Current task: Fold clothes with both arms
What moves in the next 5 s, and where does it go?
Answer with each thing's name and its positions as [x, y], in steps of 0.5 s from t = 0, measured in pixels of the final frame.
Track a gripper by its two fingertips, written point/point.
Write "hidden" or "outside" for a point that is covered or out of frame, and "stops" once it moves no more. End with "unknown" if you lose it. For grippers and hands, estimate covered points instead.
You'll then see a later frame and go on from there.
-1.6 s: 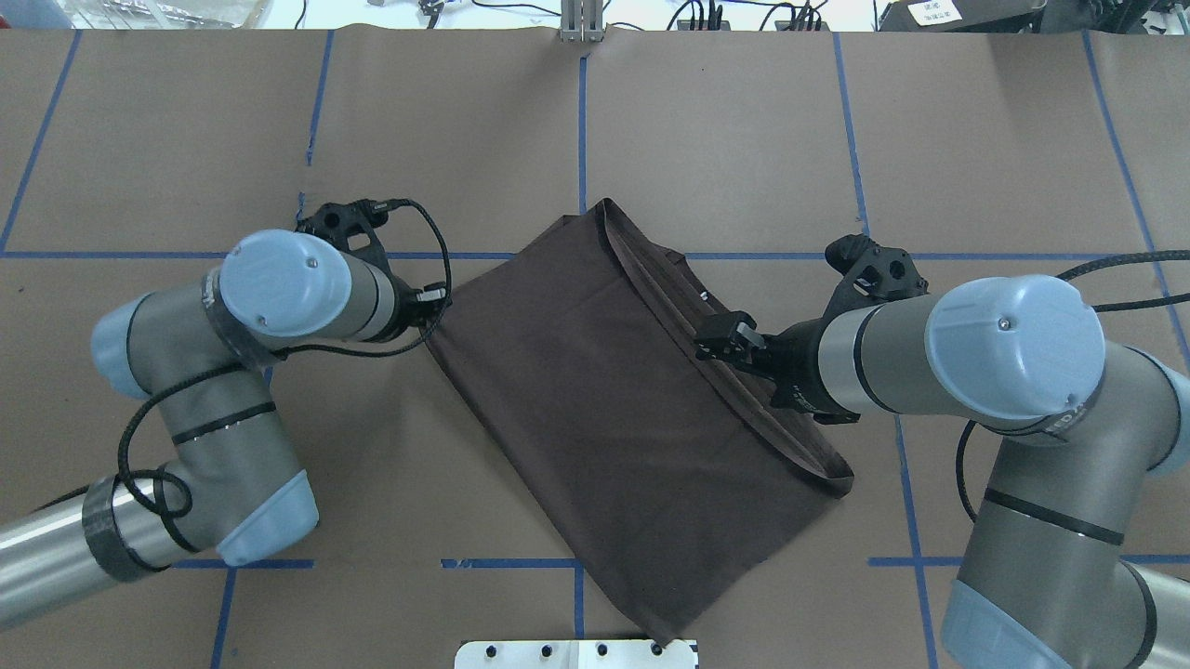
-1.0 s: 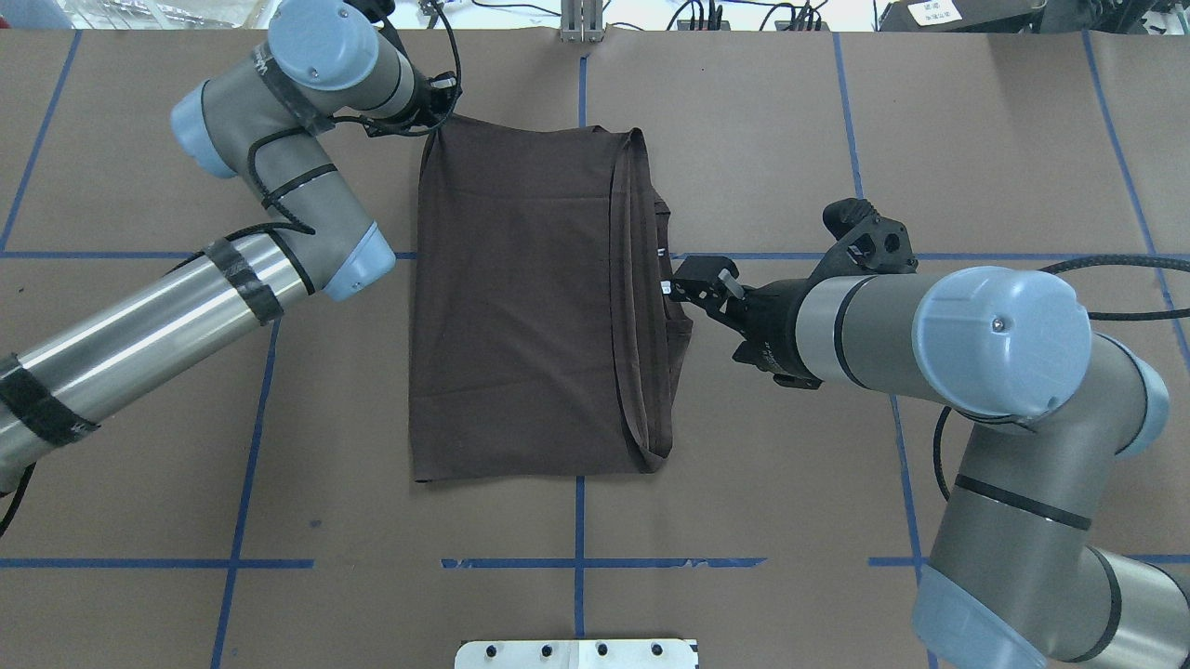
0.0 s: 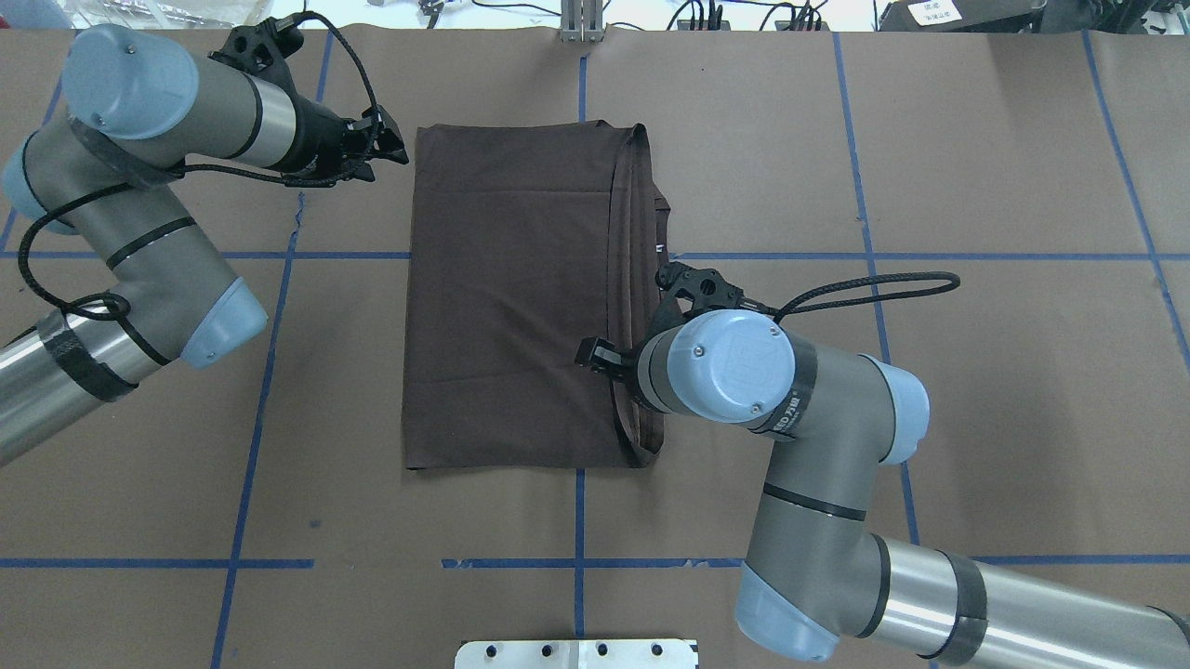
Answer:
robot's right gripper: [602, 363]/[669, 391] [608, 406]/[679, 415] [618, 417]/[688, 422] [618, 420]/[687, 422] [643, 424]/[710, 421] [702, 426]/[772, 419] [641, 398]/[706, 416] [616, 393]/[653, 417] [612, 407]/[651, 433] [607, 423]/[653, 453] [613, 429]/[648, 451]

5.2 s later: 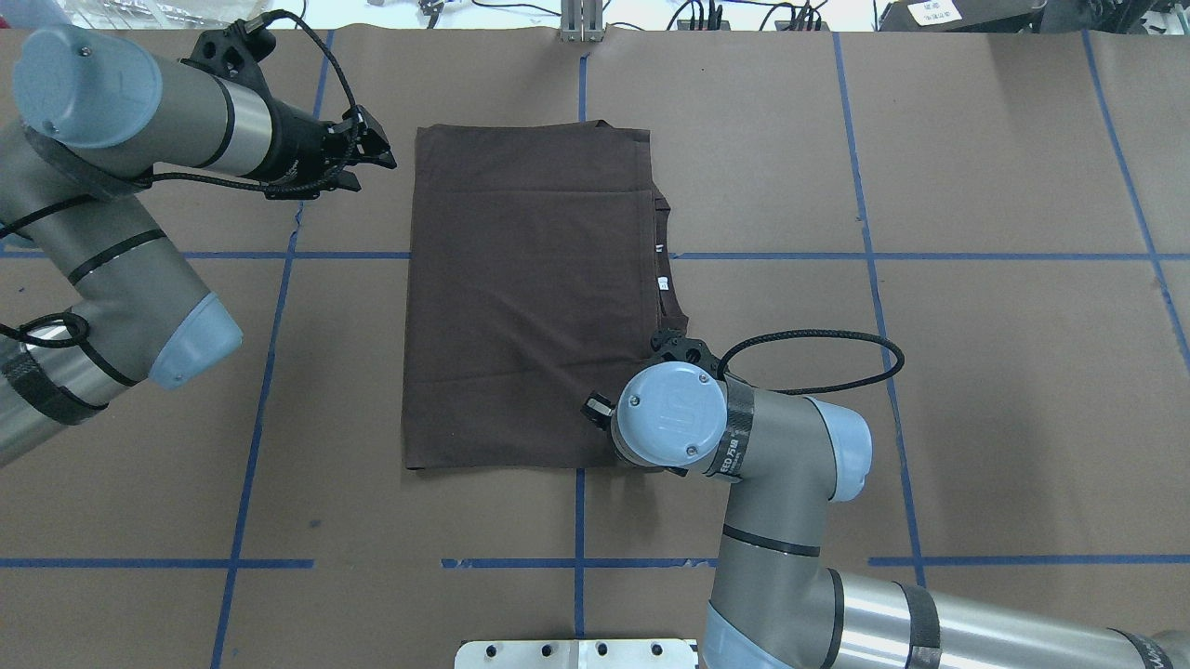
robot's left gripper: [359, 182]/[392, 161] [357, 183]/[391, 161] [353, 186]/[387, 164] [352, 187]/[386, 165] [352, 186]/[386, 165] [352, 185]/[386, 164] [350, 185]/[384, 164] [364, 208]/[398, 184] [401, 383]/[433, 358] [408, 483]/[440, 457] [412, 495]/[440, 473]
robot's right gripper: [619, 433]/[642, 448] [628, 436]/[631, 438] [614, 417]/[652, 442] [607, 415]/[661, 450] [610, 419]/[659, 450] [619, 427]/[648, 445] [624, 432]/[626, 434] [618, 431]/[620, 432] [627, 435]/[629, 437] stops

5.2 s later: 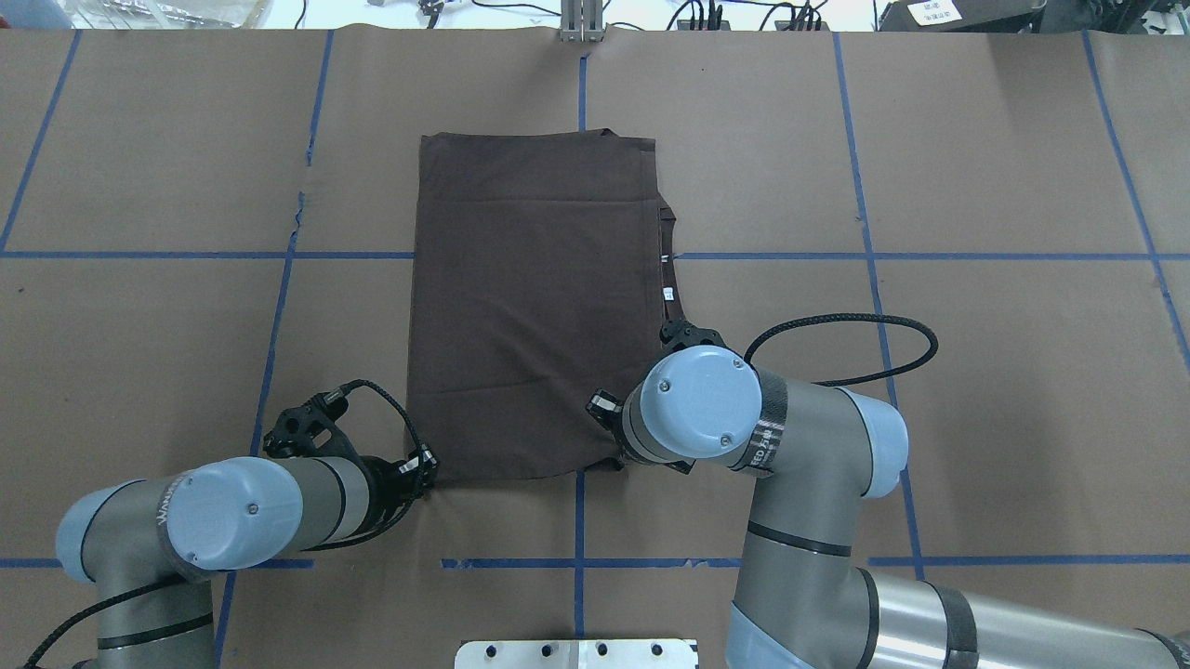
dark brown shirt: [539, 305] [551, 325] [563, 321] [575, 314] [585, 307] [581, 294] stops
robot's left gripper: [416, 491]/[435, 477] [444, 480]/[445, 479] [457, 509]/[457, 508] [478, 393]/[479, 393] [466, 279]/[467, 278] [416, 152]/[453, 135] [357, 160]/[420, 135] [363, 197]/[424, 173] [387, 225]/[414, 215] [411, 231]/[411, 231] [410, 233]/[410, 232]
robot's right gripper: [628, 438]/[630, 440] [640, 454]/[642, 455] [671, 479]/[673, 481] [666, 348]/[668, 350] [649, 255]/[650, 257] [625, 134]/[645, 160] [634, 103]/[677, 155] [635, 149]/[682, 197] [639, 210]/[670, 236] [592, 290]/[599, 294] [559, 279]/[559, 279]

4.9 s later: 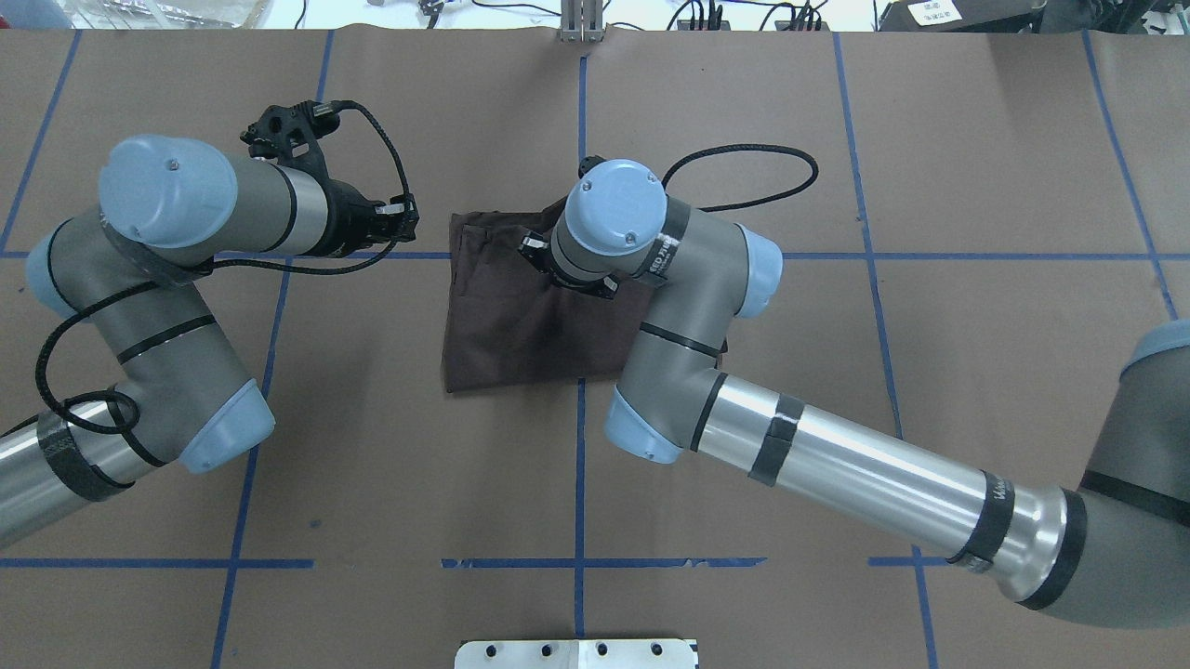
robot's left gripper: [410, 232]/[410, 232] [408, 234]/[408, 233] [405, 231]/[405, 231] [380, 234]/[380, 234] [226, 219]/[227, 219] outside outside outside outside outside outside
robot's right gripper: [564, 284]/[564, 284] [550, 249]/[550, 249] [594, 165]/[594, 165] [718, 109]/[718, 109] [915, 125]/[915, 125] [1149, 148]/[1149, 148] outside outside outside outside outside

